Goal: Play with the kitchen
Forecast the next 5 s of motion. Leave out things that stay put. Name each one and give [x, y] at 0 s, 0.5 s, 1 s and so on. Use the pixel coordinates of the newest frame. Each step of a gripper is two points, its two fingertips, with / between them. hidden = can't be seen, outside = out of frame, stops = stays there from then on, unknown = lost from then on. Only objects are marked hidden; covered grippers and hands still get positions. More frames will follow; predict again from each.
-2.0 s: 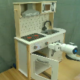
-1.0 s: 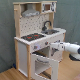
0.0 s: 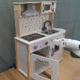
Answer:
gripper: [52, 40]/[57, 38] [53, 35]/[58, 34] [55, 31]/[59, 29] [57, 26]/[61, 25] [58, 23]/[63, 22] [58, 20]/[62, 19] [57, 18]/[61, 17] [55, 15]/[60, 14] [54, 13]/[58, 12] [53, 11]/[57, 11] [53, 11]/[57, 10]

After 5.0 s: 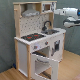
gripper: [53, 11]/[57, 10] [52, 11]/[56, 10] [48, 11]/[52, 10] [47, 10]/[50, 10] [45, 10]/[49, 9] [44, 10]/[48, 9] [43, 10]/[47, 10] [45, 10]/[45, 10] [44, 10]/[45, 10] [42, 11]/[46, 10] [41, 11]/[45, 10]

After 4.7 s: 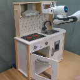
white toy microwave door: [48, 8] [48, 8] [48, 8] [49, 8] [49, 8] [50, 8] [51, 8] [51, 8] [52, 8] stops
gripper: [42, 11]/[46, 10] [42, 10]/[44, 10] [43, 10]/[43, 10] [44, 10]/[44, 10] [46, 10]/[46, 10] [47, 10]/[47, 10] [48, 10]/[48, 10] [49, 10]/[49, 10] [51, 10]/[51, 10] [51, 10]/[53, 10] [52, 7]/[55, 7]

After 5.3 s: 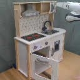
gripper: [56, 3]/[59, 4] [59, 2]/[62, 3] [61, 1]/[65, 2] [63, 0]/[66, 2] outside/[67, 2] outside/[68, 3] [69, 0]/[70, 4] [70, 2]/[71, 6] [71, 4]/[72, 8] [72, 6]/[72, 11] [70, 7]/[70, 13]

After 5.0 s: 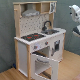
gripper: [70, 7]/[70, 13] [68, 6]/[68, 13] [66, 6]/[66, 13] [65, 7]/[64, 14] [64, 8]/[64, 15] [64, 9]/[63, 16] [63, 10]/[62, 17] [62, 10]/[62, 17] [61, 9]/[60, 17] [60, 8]/[59, 15] [58, 7]/[57, 14]

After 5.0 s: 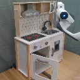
white toy microwave door: [52, 8] [52, 8] [52, 8] [52, 8] [52, 8] [50, 8] [50, 8] [52, 8] hidden hidden [56, 8]
gripper: [58, 7]/[57, 14] [55, 5]/[54, 13] [53, 5]/[53, 12] [52, 8]/[52, 8] [51, 8]/[51, 8] [47, 8]/[47, 8] [46, 8]/[46, 8] [51, 8]/[51, 8] [54, 9]/[54, 9] [57, 10]/[57, 10] [58, 11]/[58, 11]

